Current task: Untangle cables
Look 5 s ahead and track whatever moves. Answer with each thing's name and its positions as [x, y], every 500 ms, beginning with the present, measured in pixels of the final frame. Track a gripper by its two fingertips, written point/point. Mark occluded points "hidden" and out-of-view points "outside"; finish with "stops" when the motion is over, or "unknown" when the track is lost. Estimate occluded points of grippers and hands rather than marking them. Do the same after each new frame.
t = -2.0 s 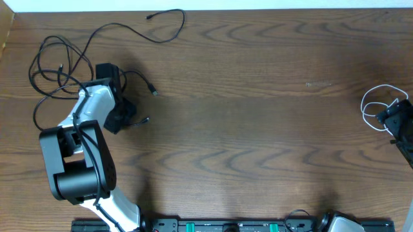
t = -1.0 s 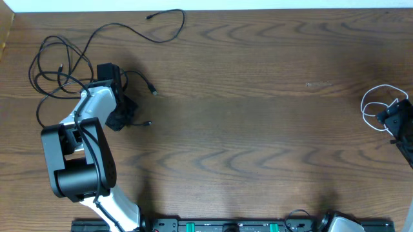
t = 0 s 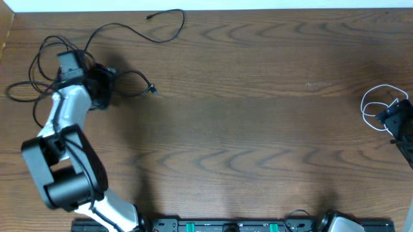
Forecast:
short black cable: [92, 101] [92, 99] [92, 97] [92, 97] [92, 97] [92, 97] [92, 100] [93, 108] stops
robot's left gripper: [106, 97]/[112, 73] [73, 71]/[77, 65] [54, 60]/[55, 60] [72, 59]/[73, 58] [77, 64]/[78, 64] [75, 63]/[76, 62] [76, 70]/[77, 70] [63, 90]/[64, 89] [43, 94]/[44, 93] [48, 104]/[51, 102] [60, 112]/[71, 102]

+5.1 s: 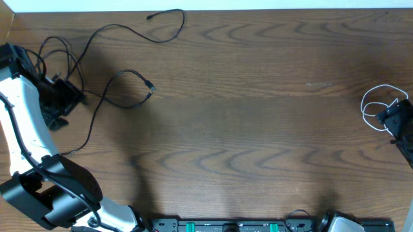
robot's left gripper: [68, 122]/[85, 103] [83, 134]/[104, 111] [84, 143]/[107, 119] [101, 147]/[122, 126] [102, 145]/[123, 125] [102, 145]/[123, 125] [102, 145]/[123, 125] [102, 145]/[123, 125] [102, 145]/[123, 124] [99, 139]/[120, 119] [74, 119]/[93, 92]

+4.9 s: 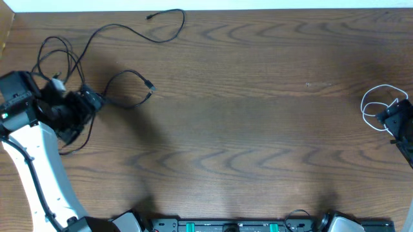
robot's left gripper: [83, 124]/[103, 98] [40, 94]/[62, 68] [60, 85]/[85, 74] [69, 88]/[89, 80] [70, 86]/[88, 80] [79, 82]/[80, 82] [53, 45]/[54, 45] [38, 43]/[69, 34] [48, 63]/[77, 49] [33, 120]/[61, 101] [22, 158]/[43, 135]

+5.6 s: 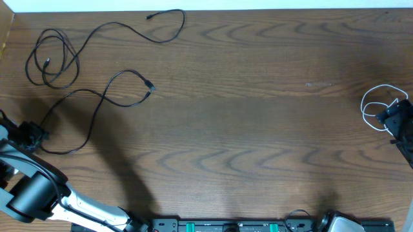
short black cable: [94, 110] [94, 110] [94, 110] [93, 107] [94, 102] stops
robot's left gripper: [33, 156]/[47, 138] [40, 158]/[52, 143] [41, 158]/[51, 146] [40, 146]/[41, 145] [31, 119]/[32, 118] [9, 114]/[29, 99] [99, 54]/[122, 35] [192, 91]/[225, 90] [195, 102]/[229, 107] [156, 112]/[190, 109] [155, 114]/[190, 110]
robot's right gripper: [389, 122]/outside [389, 122]/outside [389, 122]/outside [389, 122]/outside [389, 122]/outside [389, 122]/outside [389, 122]/outside [389, 122]/outside [389, 122]/outside [388, 121]/outside [363, 131]/[388, 167]

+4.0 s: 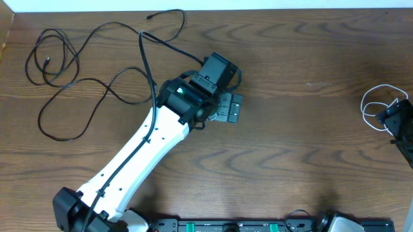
robot's left gripper: [195, 102]/[229, 107] [156, 112]/[190, 109] stops
robot's right gripper: [389, 122]/outside [388, 121]/outside [363, 131]/[388, 167] [322, 127]/[346, 158] [321, 111]/[345, 140] [348, 82]/[377, 107] [397, 59]/outside [407, 86]/outside [389, 104]/[410, 121] [386, 105]/[404, 119] [391, 111]/[391, 111]

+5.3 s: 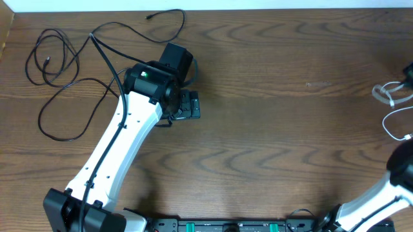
white cable: [396, 104] [338, 59] [317, 90] [264, 90] [259, 98] [259, 112] [224, 100] [224, 106] [223, 113] [223, 117] [223, 117]
robot's right gripper: [405, 77]/[405, 77] [358, 38]/[358, 38] [316, 55]/[316, 55] [271, 68]/[271, 68] [273, 82]/[273, 82] [241, 95]/[241, 95] [230, 82]/[230, 82] [235, 99]/[236, 99] [229, 111]/[250, 111] [292, 92]/[326, 101] [322, 90]/[356, 104]

